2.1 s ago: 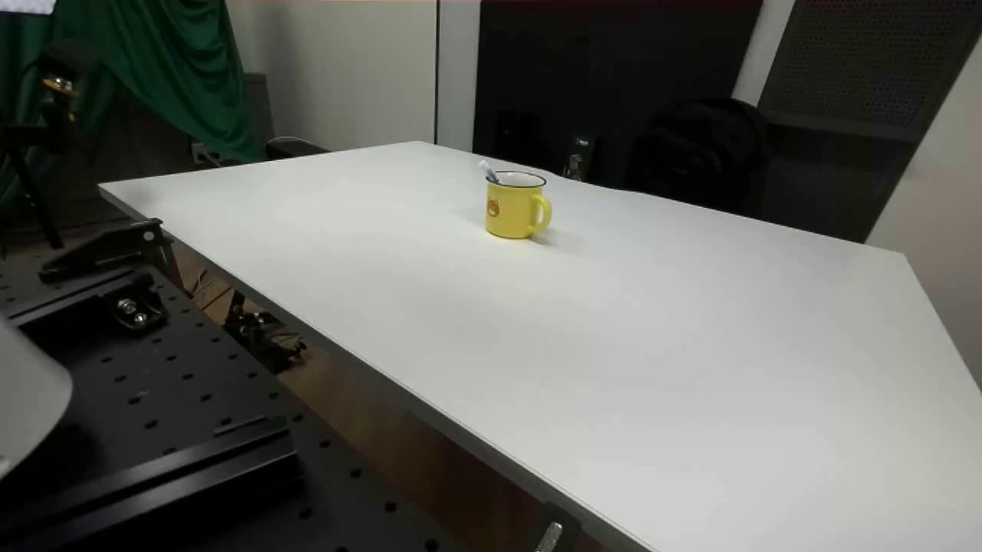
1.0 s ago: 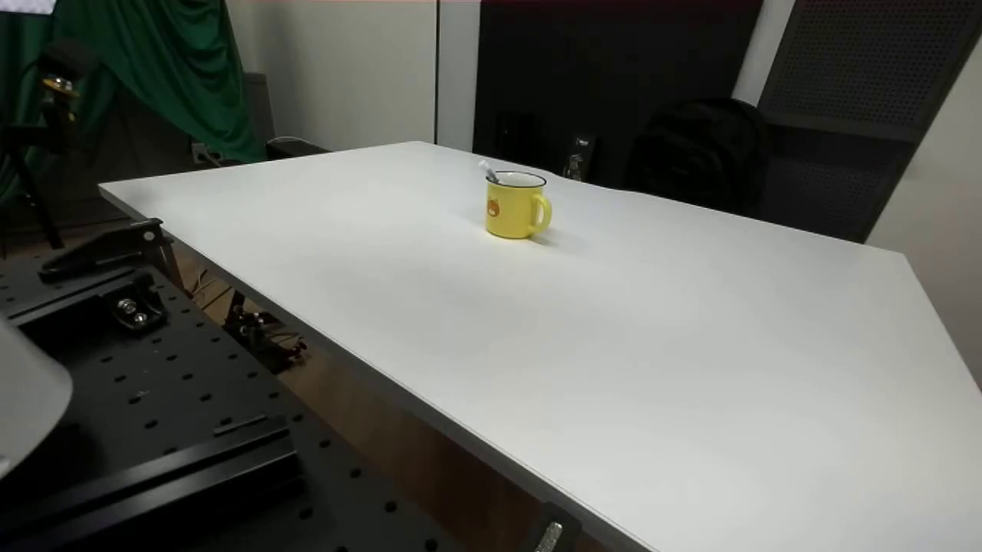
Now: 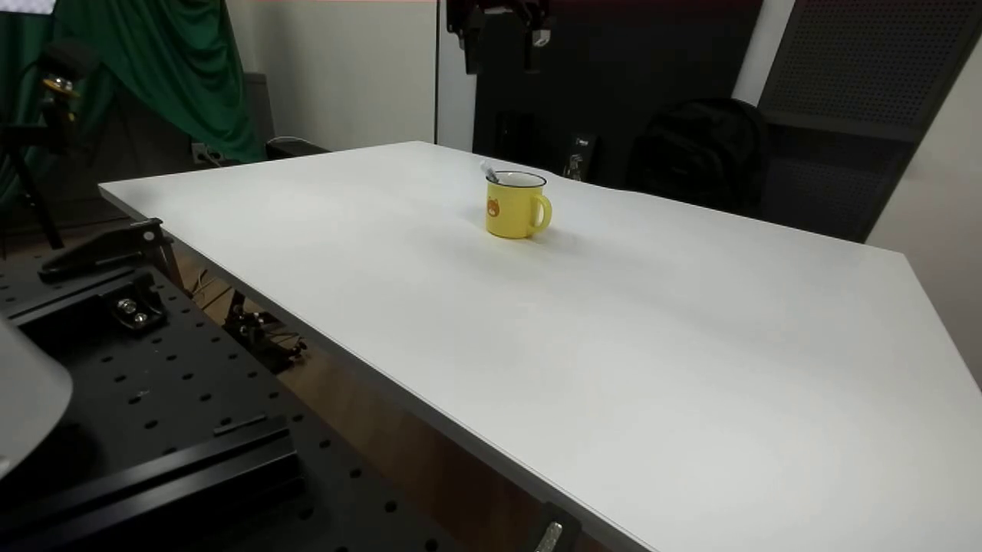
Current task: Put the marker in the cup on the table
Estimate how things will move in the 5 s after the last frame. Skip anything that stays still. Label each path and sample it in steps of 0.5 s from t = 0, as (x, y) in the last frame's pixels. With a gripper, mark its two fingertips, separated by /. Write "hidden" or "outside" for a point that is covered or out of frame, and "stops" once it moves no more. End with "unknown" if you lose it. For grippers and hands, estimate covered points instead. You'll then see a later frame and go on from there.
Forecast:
gripper: (533, 71)/(479, 74) (539, 78)/(486, 80) (539, 87)/(485, 89) (545, 116)/(493, 114) (531, 131)/(482, 128) (539, 131)/(491, 135) (519, 132)/(479, 140) (501, 148)/(467, 155) (511, 153)/(477, 160) stops

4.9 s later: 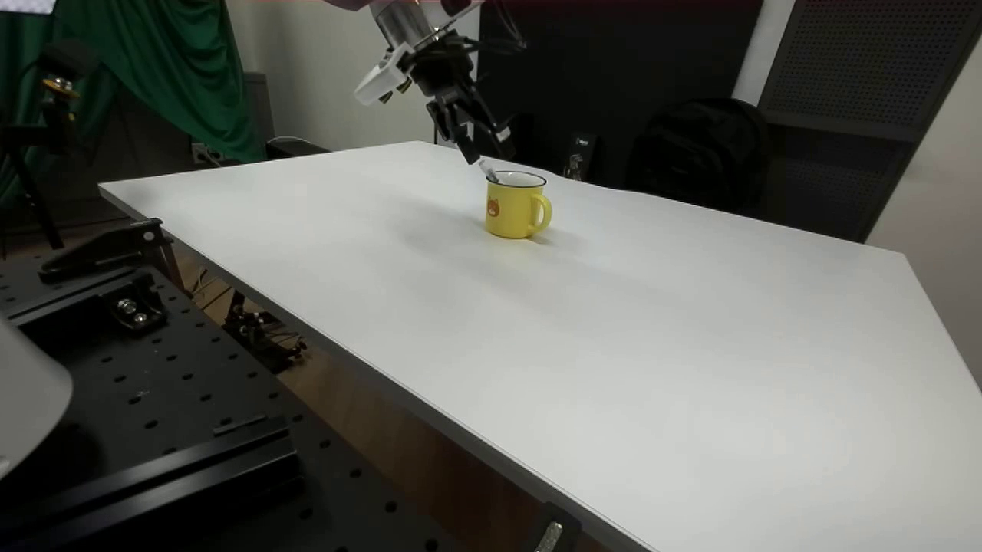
white marker with blue cap: (506, 196) (506, 196) (506, 196) (512, 197) (523, 193) (526, 165) (521, 111) (478, 116) (424, 145) (394, 177) (382, 210)
gripper: (507, 155)/(475, 159) (511, 155)/(479, 158) (515, 163)/(483, 166) (510, 174)/(493, 175) (512, 169)/(506, 170) (521, 142)/(515, 143) (518, 81)/(511, 82) (485, 53)/(477, 55) (407, 105)/(399, 106) (382, 152)/(373, 153) (396, 172)/(371, 171)

